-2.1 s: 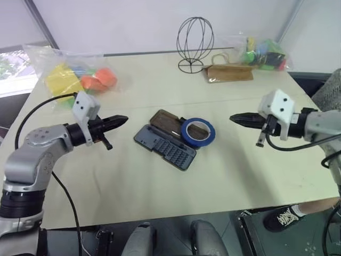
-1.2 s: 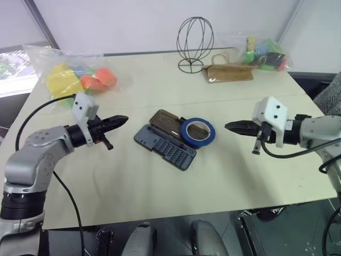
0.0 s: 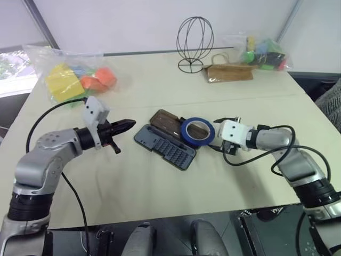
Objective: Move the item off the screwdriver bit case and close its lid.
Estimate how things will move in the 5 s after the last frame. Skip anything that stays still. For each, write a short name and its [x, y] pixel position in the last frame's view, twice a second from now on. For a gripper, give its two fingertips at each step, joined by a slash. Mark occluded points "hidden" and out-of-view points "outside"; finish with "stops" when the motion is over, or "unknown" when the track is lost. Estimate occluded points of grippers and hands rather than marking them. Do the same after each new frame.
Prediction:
blue tape roll: [198, 132] [198, 132] [196, 130] [200, 127] [233, 111] [300, 79] [296, 116] [288, 123] [288, 122] stops
right gripper: [206, 145]/[213, 122] [203, 149]/[207, 126] [200, 144]/[204, 129] [205, 135]/[206, 132] [237, 117]/[238, 114] [298, 85]/[302, 84] [292, 118]/[300, 116] [261, 124]/[286, 116] [198, 120]/[218, 103] [193, 133]/[207, 118] [192, 136]/[199, 124]

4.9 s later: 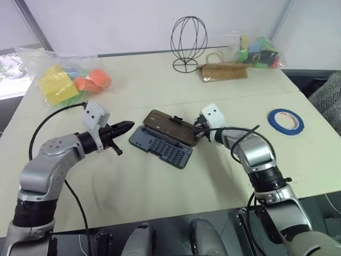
screwdriver bit case with tinted lid: [166, 139] [165, 134] [149, 155] [152, 162] [160, 161] [168, 157] [170, 155] stops
left gripper: [134, 123]/[133, 125] [134, 124]/[133, 126] [133, 120]/[132, 122] [133, 121]/[132, 123] [132, 121]/[131, 123] [132, 120]/[131, 122] [132, 118]/[131, 121] [143, 133]/[141, 135] [153, 147]/[152, 149] [154, 160]/[152, 162] [155, 165]/[153, 167]
right gripper: [192, 136]/[200, 122] [192, 135]/[196, 130] [180, 139]/[182, 135] [176, 139]/[176, 135] [181, 137]/[180, 133] [187, 135]/[185, 130] [191, 134]/[190, 130] [186, 128]/[187, 117] [180, 122]/[185, 103] [178, 128]/[184, 112] [177, 137]/[182, 123]

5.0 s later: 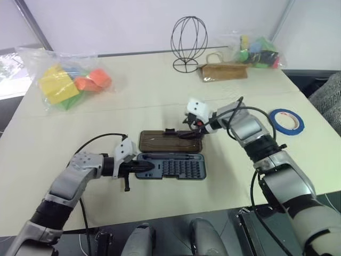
screwdriver bit case with tinted lid: [170, 155] [170, 155] [170, 155] [166, 152] [166, 151] [165, 150] [164, 151] [163, 152] [163, 152] [161, 151] [157, 147]
left gripper: [155, 165]/[153, 167] [155, 165]/[153, 167] [155, 165]/[153, 167] [151, 159]/[150, 161] [142, 130]/[141, 132] [128, 107]/[127, 109] [137, 123]/[135, 125] [143, 145]/[142, 147] [146, 159]/[145, 161] [148, 160]/[147, 162] [149, 158]/[147, 160]
right gripper: [177, 137]/[182, 123] [182, 137]/[186, 123] [182, 135]/[185, 125] [183, 132]/[184, 129] [183, 129]/[183, 125] [181, 126]/[180, 122] [183, 127]/[182, 123] [182, 130]/[182, 125] [178, 132]/[179, 118] [177, 131]/[180, 119] [179, 129]/[180, 126]

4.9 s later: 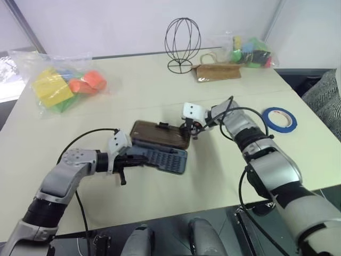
blue tape roll: [281, 120] [281, 120] [281, 120] [281, 120] [281, 120] [281, 120] [281, 120] [282, 120] [285, 122] [285, 122] [288, 124]
screwdriver bit case with tinted lid: [157, 147] [158, 147] [158, 152] [158, 153] [158, 153] [159, 153] [160, 152] [161, 151] [163, 153] [165, 161] [167, 163]
left gripper: [149, 158]/[147, 161] [150, 156]/[148, 158] [150, 151]/[149, 153] [149, 131]/[147, 133] [139, 129]/[138, 131] [134, 132]/[133, 134] [136, 134]/[135, 136] [138, 134]/[137, 136] [138, 135]/[137, 137] [141, 158]/[140, 160] [145, 147]/[144, 149]
right gripper: [179, 129]/[180, 126] [179, 130]/[180, 127] [177, 132]/[177, 129] [176, 131]/[176, 127] [176, 129]/[176, 125] [176, 128]/[176, 123] [177, 129]/[177, 120] [184, 130]/[186, 112] [209, 115]/[219, 90] [208, 115]/[220, 92] [190, 138]/[199, 118]

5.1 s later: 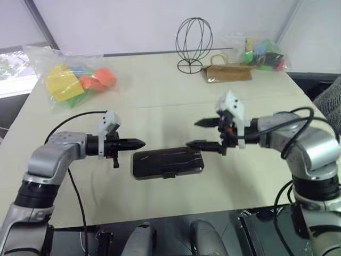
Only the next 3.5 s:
left gripper: [145, 143]/[144, 145] [163, 135]/[162, 137] [169, 142]/[168, 144] [172, 144]/[171, 146] [172, 144]/[170, 146] [167, 137]/[165, 139] [161, 131]/[160, 133] [152, 120]/[151, 122]
right gripper: [185, 144]/[194, 124] [174, 182]/[174, 174] [163, 178]/[164, 175] [162, 176]/[163, 174] [162, 175]/[164, 172] [168, 174]/[169, 172] [173, 174]/[174, 171] [184, 163]/[185, 160]

